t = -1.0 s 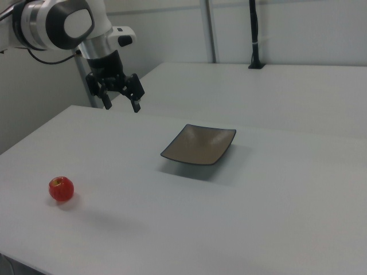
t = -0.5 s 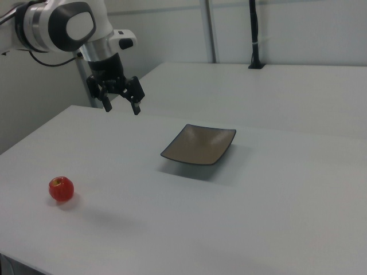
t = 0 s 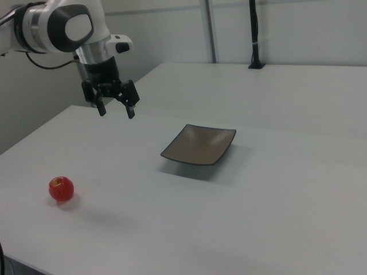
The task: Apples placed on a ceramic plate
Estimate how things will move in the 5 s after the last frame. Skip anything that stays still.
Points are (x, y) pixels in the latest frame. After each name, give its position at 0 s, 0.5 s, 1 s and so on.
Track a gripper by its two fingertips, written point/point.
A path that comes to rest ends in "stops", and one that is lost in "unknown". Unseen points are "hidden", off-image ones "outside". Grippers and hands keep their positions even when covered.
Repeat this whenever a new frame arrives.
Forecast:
red apple: (61, 189) (61, 189) (61, 189) (61, 189) (61, 189) (61, 189) (63, 185) (65, 180) (68, 172) (90, 130) (122, 126)
gripper: (132, 118)/(106, 115) (109, 114)/(82, 113) (72, 125)/(44, 124) (58, 156)/(30, 157) (66, 179)/(40, 182) (73, 183)/(48, 188) (71, 190)/(45, 195) (70, 192)/(50, 196) (80, 176)/(60, 180) (102, 135)/(82, 137) (140, 127)/(119, 127)

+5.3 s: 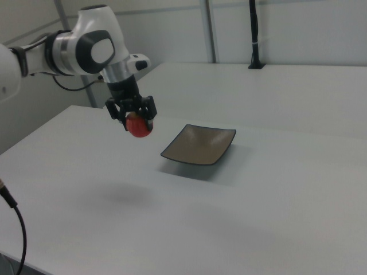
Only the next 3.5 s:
red apple: (139, 124) (164, 130) (189, 137) (198, 140) (199, 141) stops
gripper: (151, 131)/(130, 131) (186, 131)/(168, 131) (207, 142)/(190, 143) (208, 145)/(190, 145) (210, 144)/(188, 145) (201, 120)/(178, 120) (171, 97)/(148, 92) (134, 100)/(113, 93)

